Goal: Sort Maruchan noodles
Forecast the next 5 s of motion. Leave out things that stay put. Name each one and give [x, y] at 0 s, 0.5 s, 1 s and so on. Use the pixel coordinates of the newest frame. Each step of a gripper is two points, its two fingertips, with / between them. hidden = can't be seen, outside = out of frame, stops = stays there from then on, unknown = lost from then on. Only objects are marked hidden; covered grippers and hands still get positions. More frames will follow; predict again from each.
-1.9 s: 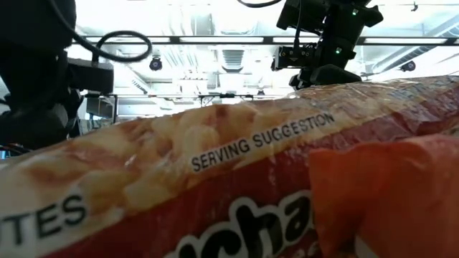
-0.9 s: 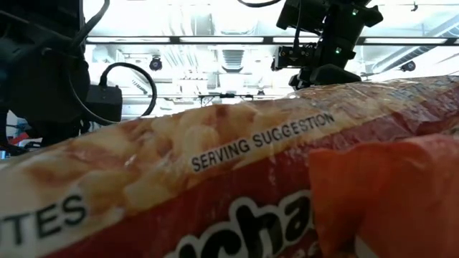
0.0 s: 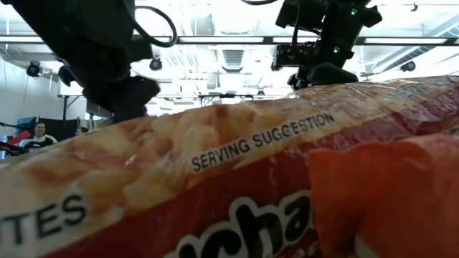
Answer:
robot's left gripper: [141, 122]/[141, 122] [167, 119]/[167, 119] [179, 134]/[179, 134] [197, 128]/[197, 128] [224, 100]/[224, 100] [244, 102]/[244, 102] [257, 111]/[257, 111] [274, 99]/[274, 99] [275, 103]/[275, 103] [283, 104]/[287, 103] [290, 107]/[307, 99]
robot's right gripper: [296, 130]/[294, 128] [277, 120]/[279, 121] [271, 115]/[273, 117] [271, 118]/[278, 126] [243, 95]/[254, 111] [244, 93]/[256, 110] [255, 110]/[270, 126] [260, 118]/[274, 134] [263, 121]/[270, 130] [264, 123]/[264, 123] [262, 123]/[262, 123]

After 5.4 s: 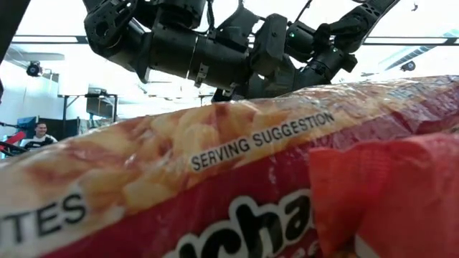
yellow and blue noodle packet: hidden hidden hidden hidden hidden [232, 100] [220, 94] [192, 93] [176, 106] [173, 119] hidden
robot's left gripper: [293, 93]/[310, 82] [253, 107]/[268, 106] [231, 128]/[245, 132] [231, 139]/[243, 144] [221, 153]/[233, 156] [225, 124]/[237, 124] [164, 103]/[177, 106] [120, 117]/[135, 121] [111, 117]/[124, 124] [106, 118]/[120, 124] [106, 113]/[120, 118]
robot's right gripper: [270, 129]/[270, 129] [271, 130]/[271, 130] [266, 139]/[274, 148] [258, 155]/[263, 161] [259, 152]/[259, 152] [240, 117]/[240, 117] [221, 84]/[221, 84] [194, 98]/[194, 98] [176, 109]/[176, 109] [179, 131]/[179, 131] [191, 126]/[191, 126]

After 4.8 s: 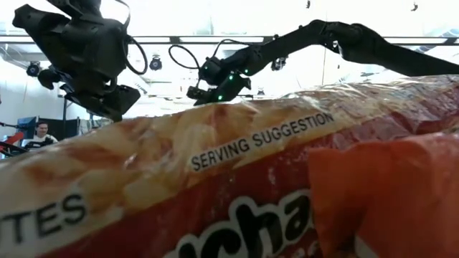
robot's left gripper: [106, 114]/[120, 120] [106, 113]/[120, 118] [106, 113]/[120, 118] [106, 113]/[120, 118] [106, 113]/[120, 118] [126, 120]/[136, 124] [179, 104]/[184, 101] [215, 104]/[221, 95] [229, 147]/[238, 138] [231, 174]/[239, 170] [236, 177]/[245, 172]
robot's right gripper: [191, 135]/[191, 135] [194, 130]/[194, 130] [194, 137]/[194, 137] [194, 137]/[195, 136] [200, 117]/[202, 117] [222, 88]/[223, 95] [279, 67]/[280, 74] [305, 85]/[309, 95] [316, 123]/[329, 140] [306, 163]/[321, 179] [285, 156]/[299, 176]

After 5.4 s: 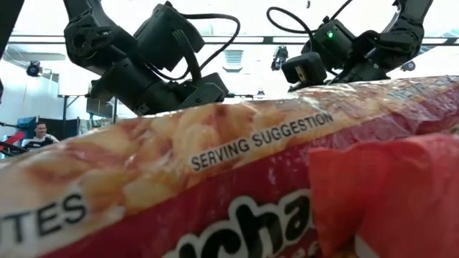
orange noodle packet: hidden hidden hidden hidden hidden hidden [314, 111] [323, 103] [332, 98] [340, 105] hidden
robot's left gripper: [236, 176]/[245, 172] [241, 172]/[250, 167] [243, 170]/[252, 165] [242, 170]/[252, 165] [240, 174]/[249, 168] stops
robot's right gripper: [279, 139]/[291, 159] [270, 136]/[281, 159] [273, 152]/[281, 168] [278, 158]/[278, 159] [290, 152]/[291, 152] [293, 121]/[293, 121] [300, 101]/[300, 101] [321, 88]/[321, 88] [339, 92]/[339, 92] [343, 99]/[343, 99] [345, 120]/[345, 120]

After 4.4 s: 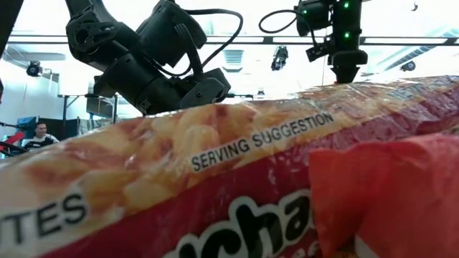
robot's left gripper: [239, 173]/[247, 168] [238, 173]/[247, 168] [236, 176]/[244, 172] [236, 174]/[245, 170] [236, 174]/[245, 170] [236, 174]/[245, 170] [259, 149]/[269, 142] [262, 146]/[271, 139] [260, 148]/[270, 142] [260, 148]/[270, 142] [256, 154]/[265, 148]
robot's right gripper: [343, 97]/[343, 97] [344, 115]/[344, 115] [351, 128]/[351, 128] [344, 126]/[344, 126] [343, 122]/[339, 119] [349, 117]/[351, 117] [364, 141]/[365, 140] [358, 154]/[360, 153] [346, 153]/[347, 152] [339, 153]/[341, 152] [338, 153]/[339, 152]

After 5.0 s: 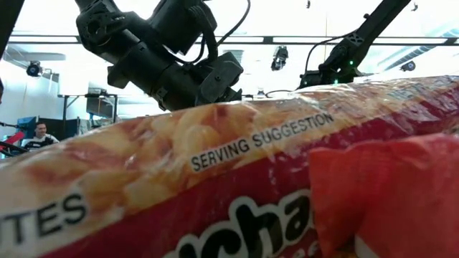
robot's left gripper: [256, 154]/[265, 148] [252, 158]/[261, 153] [253, 155]/[262, 150] [254, 154]/[263, 149] [253, 154]/[263, 149] [254, 154]/[262, 149] [253, 153]/[262, 150] [255, 151]/[263, 149] [258, 147]/[266, 144] [260, 145]/[269, 140] [261, 144]/[270, 139]
robot's right gripper: [338, 153]/[339, 152] [339, 143]/[343, 142] [331, 117]/[336, 120] [366, 113]/[369, 118] outside outside outside outside outside outside outside

